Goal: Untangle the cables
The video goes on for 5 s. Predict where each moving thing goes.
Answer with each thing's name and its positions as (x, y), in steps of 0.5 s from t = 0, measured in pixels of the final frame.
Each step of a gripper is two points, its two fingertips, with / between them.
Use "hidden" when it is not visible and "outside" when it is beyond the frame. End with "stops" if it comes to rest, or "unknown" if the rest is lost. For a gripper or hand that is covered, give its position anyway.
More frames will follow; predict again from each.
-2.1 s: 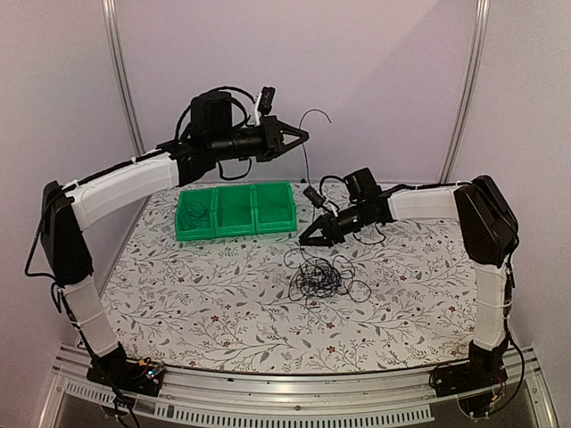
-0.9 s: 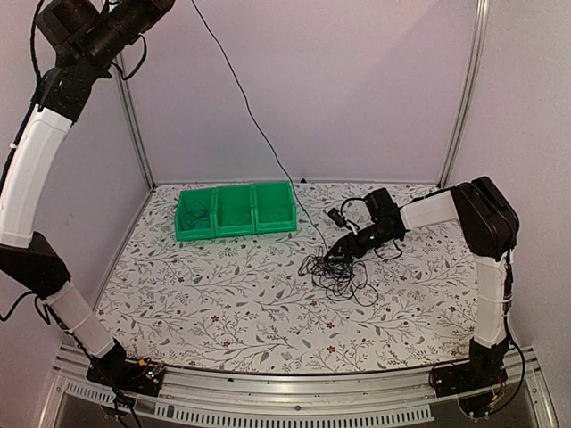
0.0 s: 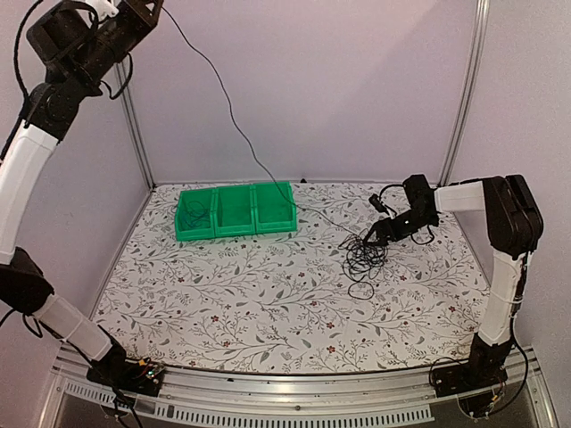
thin black cable: (243, 134) (261, 191) (275, 234) (275, 235) (275, 235) (275, 235) (275, 237) (292, 239) (318, 251) (319, 256) (316, 258)
thin black cable: (363, 258) (363, 258) (363, 258) (363, 258) (363, 258) (363, 258) (363, 258) (357, 248) (351, 247) stops
tangled black cable bundle: (364, 259) (364, 259) (364, 259) (364, 259) (364, 259) (364, 259) (364, 259) (357, 252) (349, 249) stops
robot's left gripper: outside (234, 118)/(234, 118) (234, 126)/(234, 126) (236, 129)/(236, 129) (239, 132)/(239, 132) (239, 133)/(239, 133) (243, 138)/(243, 138) (264, 159)/(264, 159) (309, 189)/(316, 189) (328, 202)/(333, 203) (327, 221)/(328, 222)
robot's right gripper: (364, 243)/(377, 238) (343, 240)/(348, 227) (342, 243)/(350, 229) (340, 241)/(348, 227) (340, 222)/(347, 210) (342, 234)/(346, 225) (344, 240)/(346, 236) (341, 217)/(341, 216) (335, 206)/(335, 205) (335, 211)/(335, 211) (335, 213)/(335, 212)

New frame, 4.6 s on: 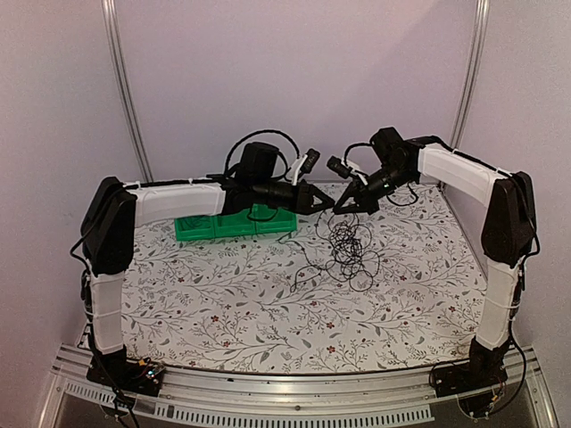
thin black cable: (318, 257) (316, 258) (296, 201) (270, 128) (246, 80) (237, 80) (239, 86) (224, 88) (217, 99) (221, 94) (208, 80)
thin black cable: (351, 249) (351, 252) (347, 255) (342, 258) stops
tangled black cable bundle: (349, 251) (349, 253) (344, 254) (338, 254) stops
robot's left gripper: (329, 204)/(334, 205) (328, 221)/(328, 221) (318, 191)/(318, 191) (286, 67)/(286, 67) outside outside (210, 8)/(210, 8) outside (189, 6)/(189, 6) (195, 14)/(195, 14) outside
robot's right gripper: (335, 212)/(335, 211) (335, 212)/(335, 212) (341, 244)/(343, 241) (339, 257)/(342, 255) (340, 259)/(344, 257) (340, 259)/(344, 257) (339, 234)/(344, 228) (344, 251)/(349, 245) stops

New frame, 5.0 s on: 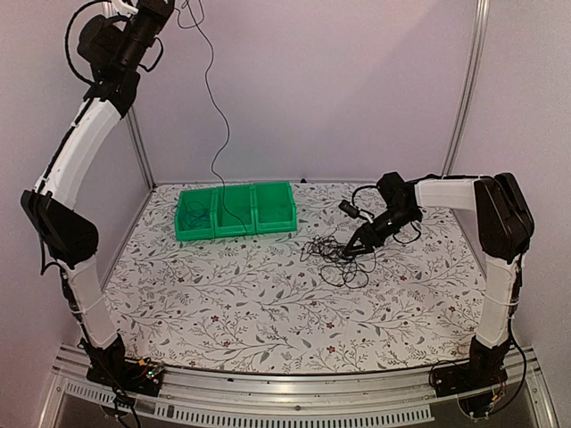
thin black cable: (207, 78) (254, 96) (243, 95) (219, 79) (222, 90) (225, 144) (223, 152) (241, 179) (232, 176) (217, 177) (235, 193)
robot's left gripper: outside (228, 11)/(228, 11) outside outside (192, 21)/(192, 21) (207, 92)/(207, 92) (208, 95)/(208, 95) (236, 128)/(236, 128) (224, 134)/(224, 134) (211, 120)/(211, 120) (241, 159)/(241, 159)
robot's right gripper: (345, 254)/(349, 249) (343, 255)/(348, 250) (343, 255)/(348, 250) (343, 255)/(347, 250) (342, 257)/(347, 251) (344, 262)/(349, 256) (344, 262)/(349, 256) (347, 270)/(352, 264) stops

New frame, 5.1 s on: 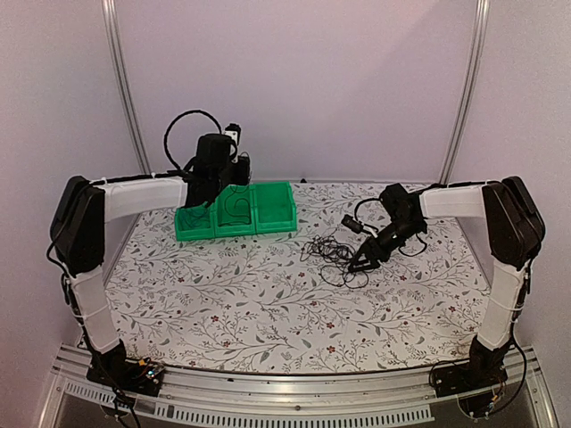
thin black cable: (238, 196) (235, 209) (235, 212) (235, 214) (235, 212) (235, 212) (235, 212) (235, 212) (235, 212) hidden hidden
thin black cable: (341, 259) (341, 259) (341, 259) (341, 259) (341, 259) (341, 259) (343, 254) (351, 223) (348, 227) (350, 223) (352, 205)
robot's left gripper: (241, 163)/(241, 163) (237, 188)/(237, 188) (241, 201)/(241, 201) (231, 202)/(240, 200) (236, 170)/(249, 168) (296, 195)/(307, 197) (303, 208)/(314, 211) (343, 174)/(355, 184) (366, 186)/(369, 188) (356, 192)/(356, 192) (349, 208)/(352, 211)
robot's right gripper: (350, 270)/(355, 264) (349, 270)/(354, 263) (349, 270)/(354, 263) (349, 261)/(353, 254) (368, 248)/(372, 235) (365, 253)/(371, 244) (368, 251)/(368, 251) (370, 172)/(370, 172) (370, 152)/(370, 152) (374, 145)/(374, 145) (375, 132)/(375, 131)

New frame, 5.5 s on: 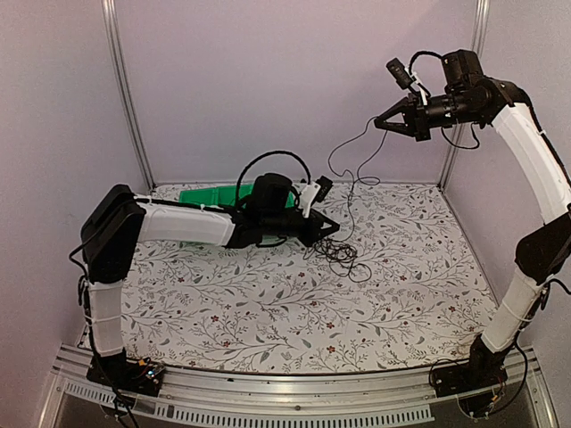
thin black cable: (356, 181) (357, 179) (358, 177) (360, 175) (367, 169) (360, 153) (304, 130) (248, 109) (238, 114) (235, 131) (237, 157)
robot's left gripper: (337, 227)/(337, 227) (333, 203)/(343, 210) (347, 228)/(354, 234) (349, 241)/(349, 242) (332, 264)/(332, 264) (353, 155)/(353, 155) (319, 52)/(319, 52) (269, 6)/(269, 6) (241, 9)/(241, 9) (244, 30)/(244, 30) (250, 84)/(250, 84)
robot's right gripper: (376, 124)/(376, 124) (376, 119)/(376, 119) (376, 117)/(376, 117) (377, 115)/(377, 115) (398, 90)/(398, 90) (398, 112)/(398, 112) (376, 158)/(379, 153) (374, 170)/(377, 165) (376, 185)/(379, 180) (377, 188)/(381, 183) (378, 191)/(382, 185)

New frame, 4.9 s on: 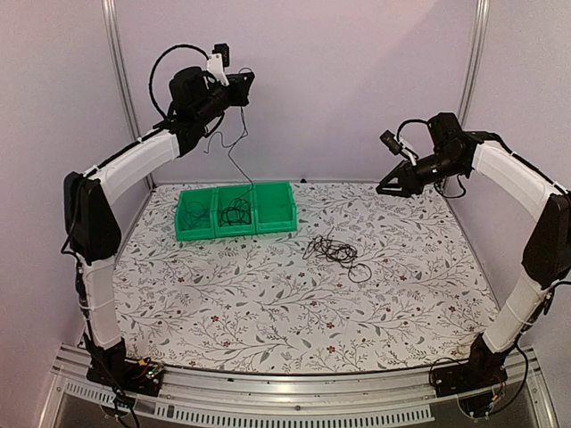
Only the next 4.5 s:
thin black cable: (236, 155) (239, 169) (240, 190) (236, 205) stops
robot's left gripper: (251, 75)/(251, 75) (241, 84)/(241, 84) (252, 127)/(252, 127) (250, 158)/(250, 158) (240, 166)/(240, 166) (238, 193)/(238, 193) (235, 200)/(242, 198) (216, 182)/(229, 176) (222, 211)/(229, 207) (268, 191)/(278, 190)
robot's right gripper: (378, 191)/(382, 185) (378, 191)/(382, 185) (379, 191)/(383, 185) (379, 196)/(383, 191) (379, 197)/(384, 191) (379, 198)/(384, 192) (379, 198)/(384, 191) (379, 196)/(383, 190) (374, 199)/(378, 192) (368, 224)/(373, 218)

